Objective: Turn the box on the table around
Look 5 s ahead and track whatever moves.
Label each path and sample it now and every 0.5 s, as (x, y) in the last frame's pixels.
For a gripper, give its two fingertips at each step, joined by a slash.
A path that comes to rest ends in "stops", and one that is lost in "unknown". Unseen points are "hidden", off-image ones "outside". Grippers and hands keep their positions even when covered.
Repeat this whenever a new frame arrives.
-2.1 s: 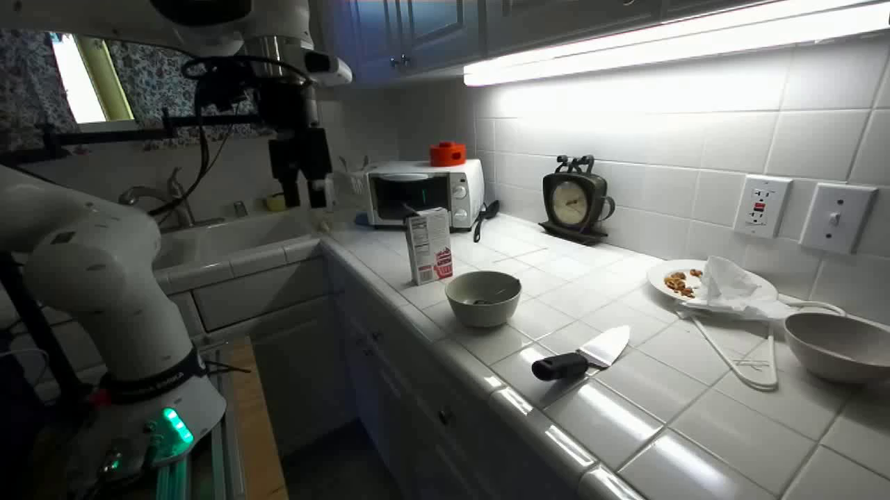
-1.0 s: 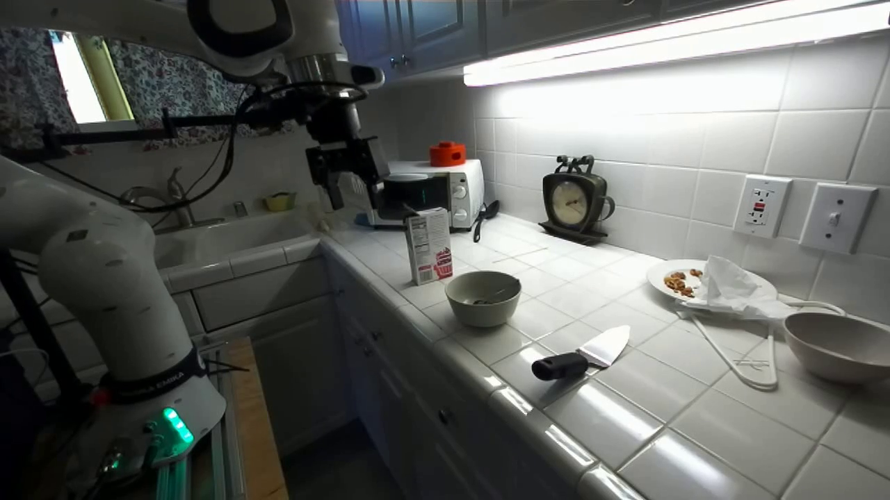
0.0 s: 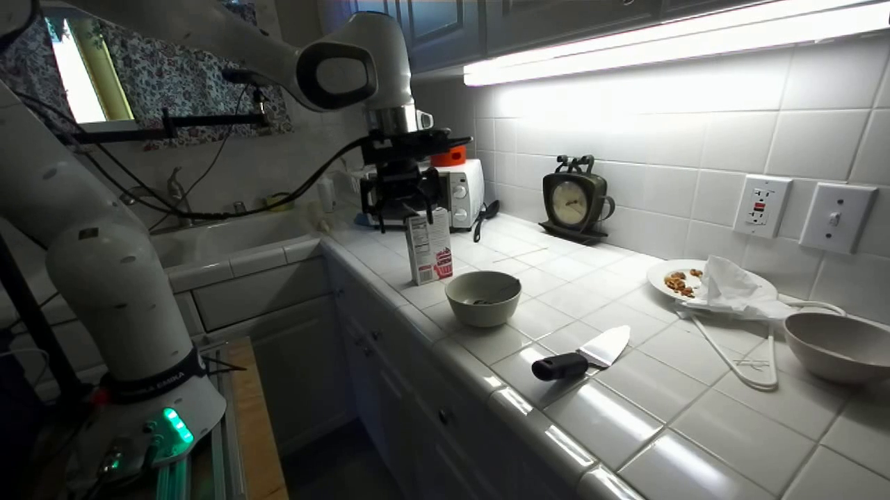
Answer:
gripper: (430, 223)/(386, 232) (432, 224)/(389, 233) (435, 224)/(397, 234) (425, 230)/(388, 238) (420, 231)/(383, 238) (435, 217)/(399, 228) (429, 192)/(397, 208) (427, 190)/(402, 207) (421, 194)/(401, 210) (414, 194)/(407, 209) (415, 204)/(421, 214)

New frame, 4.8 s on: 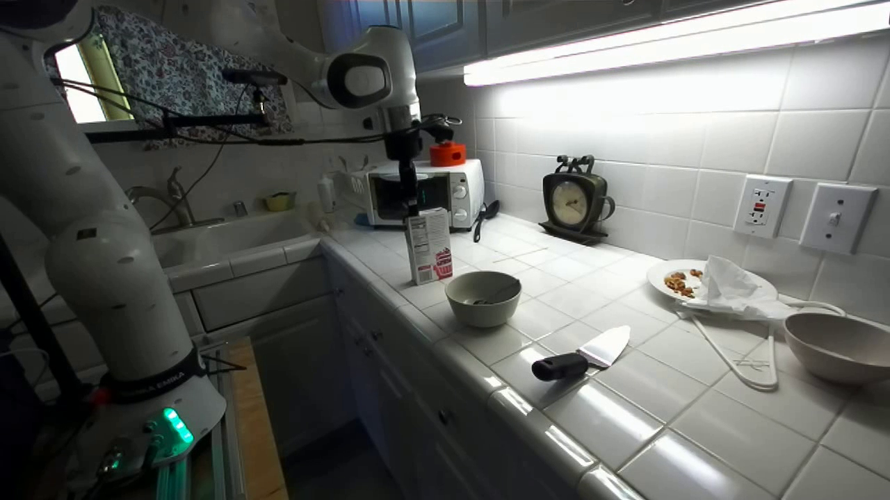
gripper: (413, 200)/(415, 213) (413, 205)/(423, 213) (427, 207)/(441, 211) (434, 209)/(446, 214) (429, 206)/(440, 213) (427, 211)/(437, 219) (432, 222)/(439, 229) (434, 224)/(438, 229) (434, 226)/(433, 231) (426, 221)/(415, 228) (429, 209)/(409, 219)

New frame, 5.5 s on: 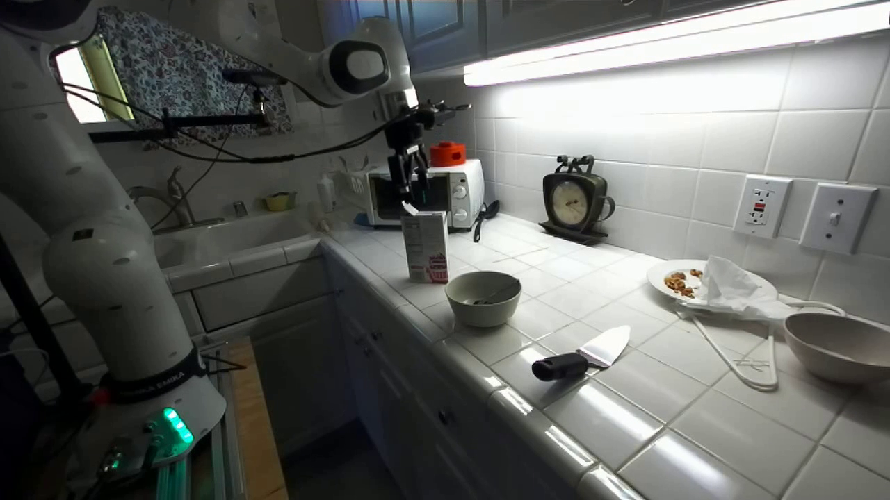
gripper: (427, 190)/(412, 201) (443, 198)/(439, 210) (450, 214)/(446, 226) (448, 223)/(445, 233) (448, 227)/(445, 235) (447, 228)/(444, 235) (446, 229)/(443, 235) (440, 230)/(434, 236) (442, 230)/(432, 235) (447, 238)/(431, 242) (452, 238)/(434, 241)

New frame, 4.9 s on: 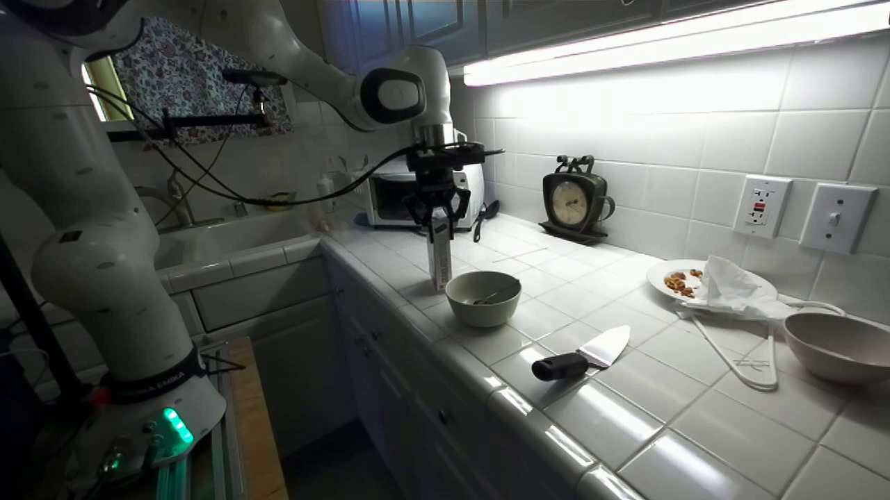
gripper: (451, 239)/(434, 242) (450, 237)/(432, 239) (445, 238)/(428, 239) (434, 242)/(420, 241) (427, 238)/(415, 235) (422, 233)/(412, 229) (422, 233)/(411, 229) (424, 238)/(414, 233) (431, 244)/(425, 238) (431, 244)/(427, 238) (433, 242)/(425, 230)

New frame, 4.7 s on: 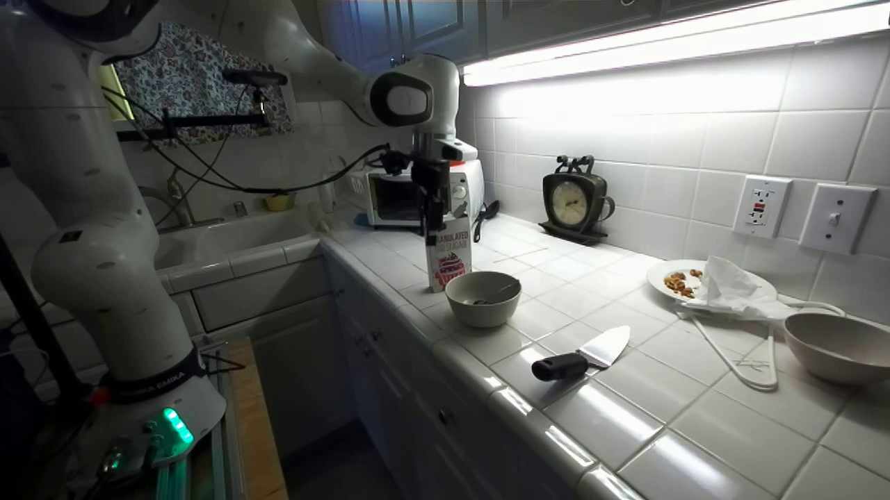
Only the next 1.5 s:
gripper: (432, 245)/(426, 236) (434, 238)/(424, 226) (436, 238)/(420, 221) (423, 248)/(400, 232)

